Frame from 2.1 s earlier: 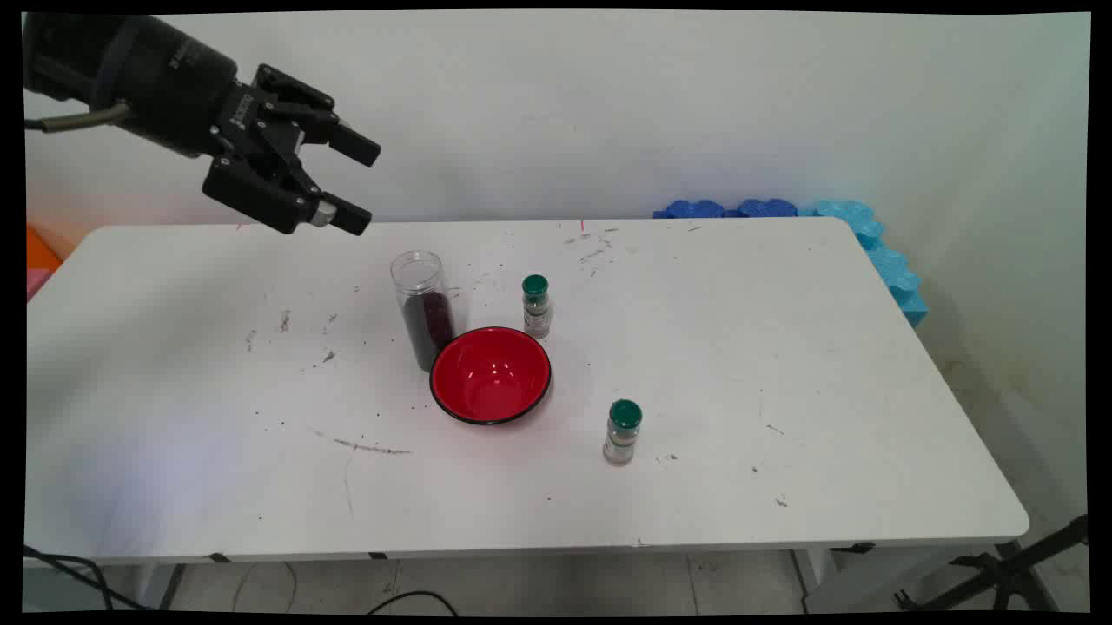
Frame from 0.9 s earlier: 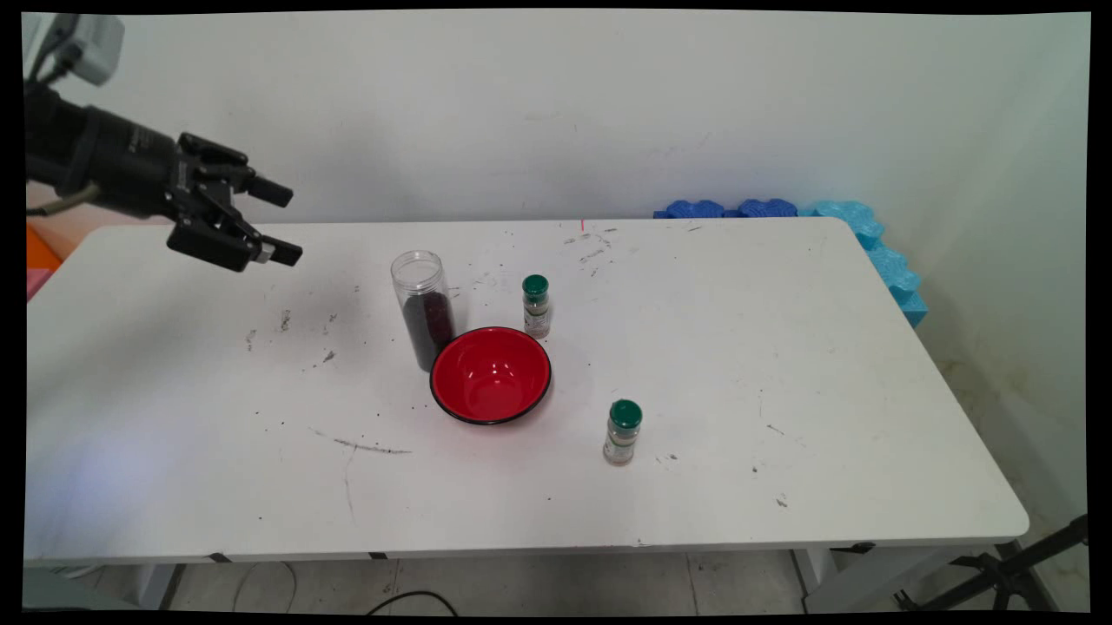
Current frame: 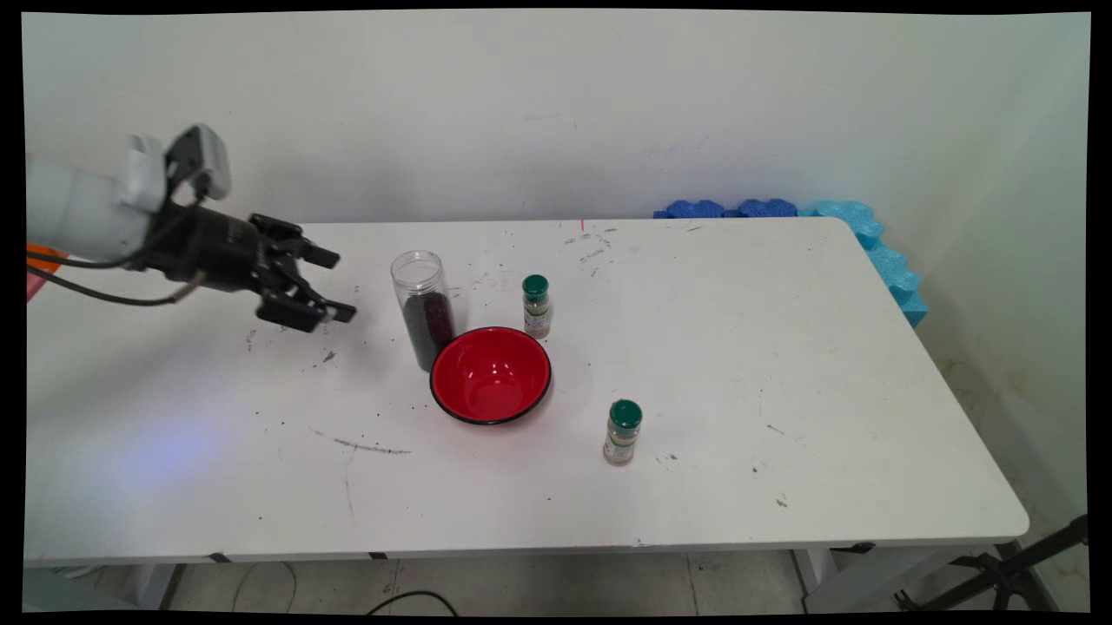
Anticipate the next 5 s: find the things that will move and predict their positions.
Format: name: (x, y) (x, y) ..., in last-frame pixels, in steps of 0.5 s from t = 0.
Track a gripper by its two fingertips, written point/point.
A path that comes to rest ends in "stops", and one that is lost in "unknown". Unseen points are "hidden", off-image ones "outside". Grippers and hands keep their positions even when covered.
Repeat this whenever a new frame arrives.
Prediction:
clear jar of black grains: (426, 312) (426, 312) (426, 312) (426, 310) (424, 306) (392, 300) (330, 318) (324, 351) (350, 364) (384, 372) (409, 379)
black two-finger gripper: (353, 314)/(337, 260) (398, 325)/(380, 274) (422, 328)/(405, 274) (437, 322)/(422, 277) (438, 317)/(426, 275) (402, 309)/(392, 268) (339, 326)/(330, 278) (330, 363)/(329, 305) (357, 376)/(356, 317) (394, 383)/(390, 324) (422, 387)/(413, 332)

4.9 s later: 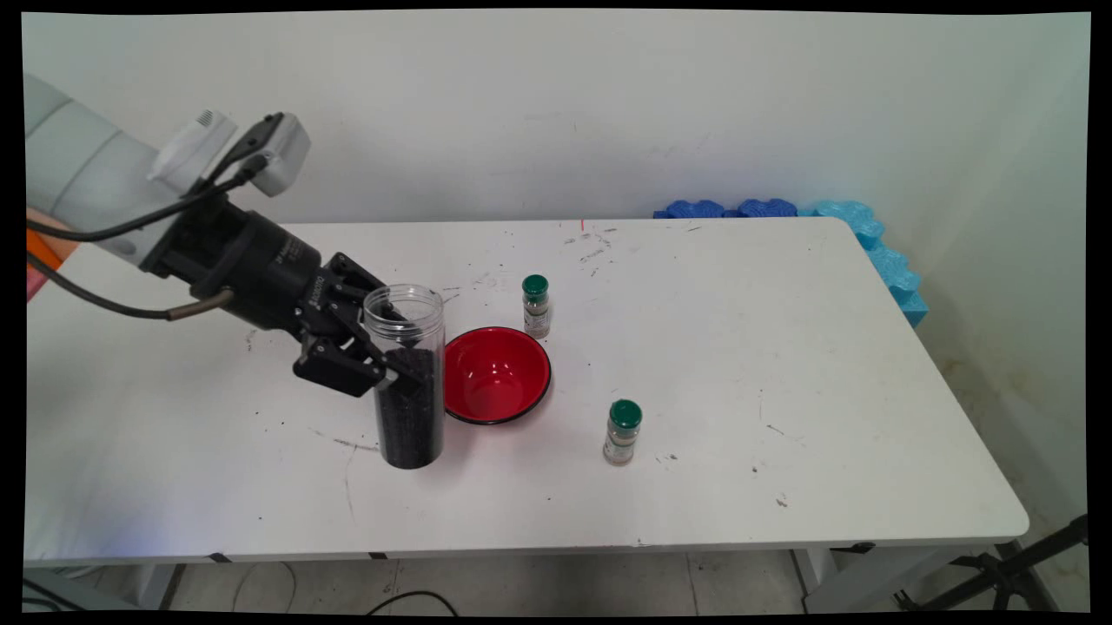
clear jar of black grains: (407, 377) (416, 384) (424, 392) (427, 410) (442, 416) (462, 404) (474, 405) (484, 391) (499, 369) (516, 355) (530, 344)
black two-finger gripper: (419, 387)/(412, 330) (430, 385)/(418, 338) (440, 384)/(427, 354) (445, 389)/(433, 376) (461, 385)/(434, 388) (478, 368)/(441, 382) (487, 358)/(446, 385) (494, 344)/(453, 383) (505, 328)/(466, 377) (516, 316)/(480, 367) (527, 305)/(493, 359)

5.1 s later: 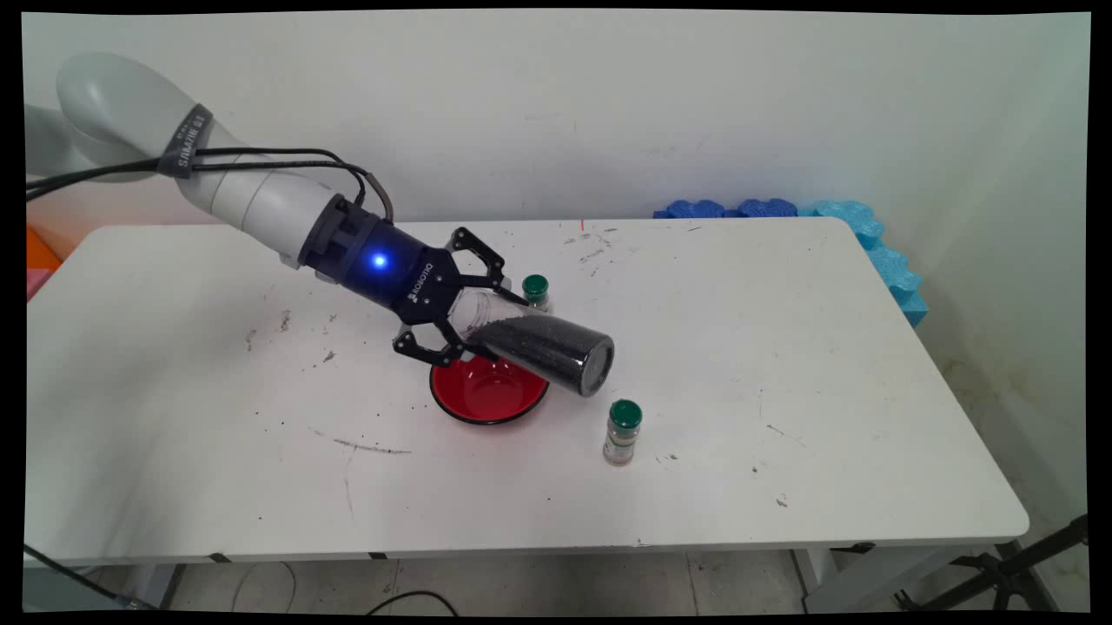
clear jar of black grains: (532, 342) (544, 326) (549, 321) (551, 317) (553, 307) (554, 301) (556, 297) (551, 307) (542, 321) (529, 334) (517, 336)
black two-finger gripper: (528, 304)/(495, 358) (537, 293)/(509, 347) (540, 288)/(515, 344) (540, 284)/(516, 342) (542, 279)/(519, 336) (542, 276)/(522, 331) (544, 273)/(524, 328) (541, 276)/(518, 331) (534, 284)/(507, 339) (531, 290)/(496, 342) (523, 289)/(484, 330)

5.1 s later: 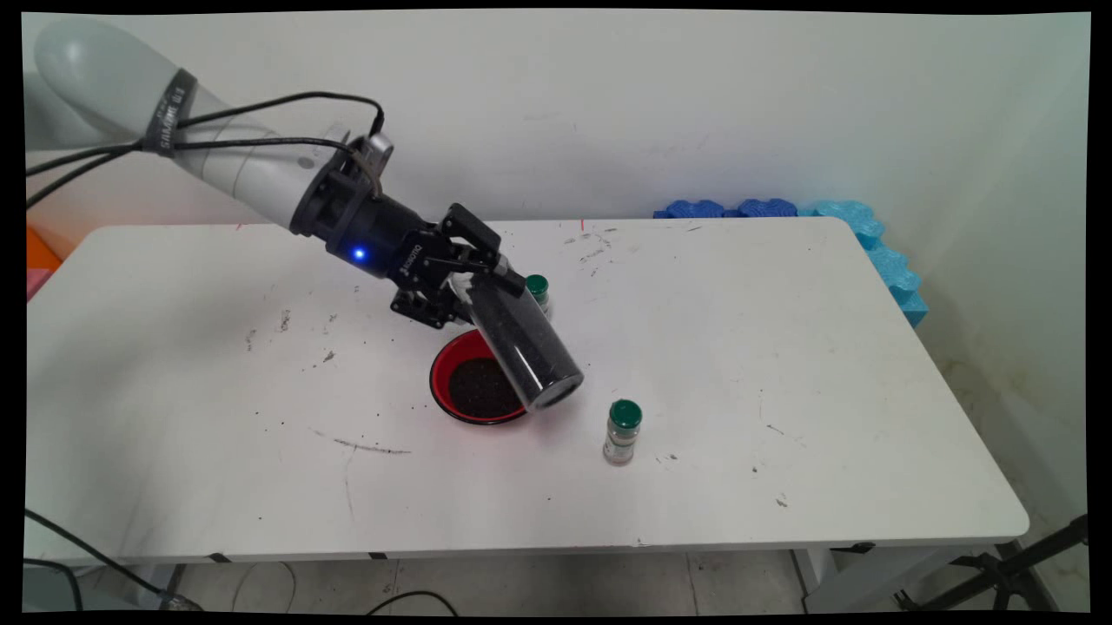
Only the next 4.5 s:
clear jar of black grains: (514, 335) (501, 311) (493, 273) (492, 228) (500, 189) (521, 179) (557, 216) (586, 257) (601, 282) (608, 296)
black two-finger gripper: (521, 288)/(481, 326) (510, 274)/(476, 289) (503, 243)/(477, 247) (502, 207)/(486, 194) (514, 184)/(501, 158) (535, 185)/(525, 147) (569, 223)/(560, 184) (596, 263)/(586, 224) (612, 289)/(602, 249) (620, 303)/(611, 264)

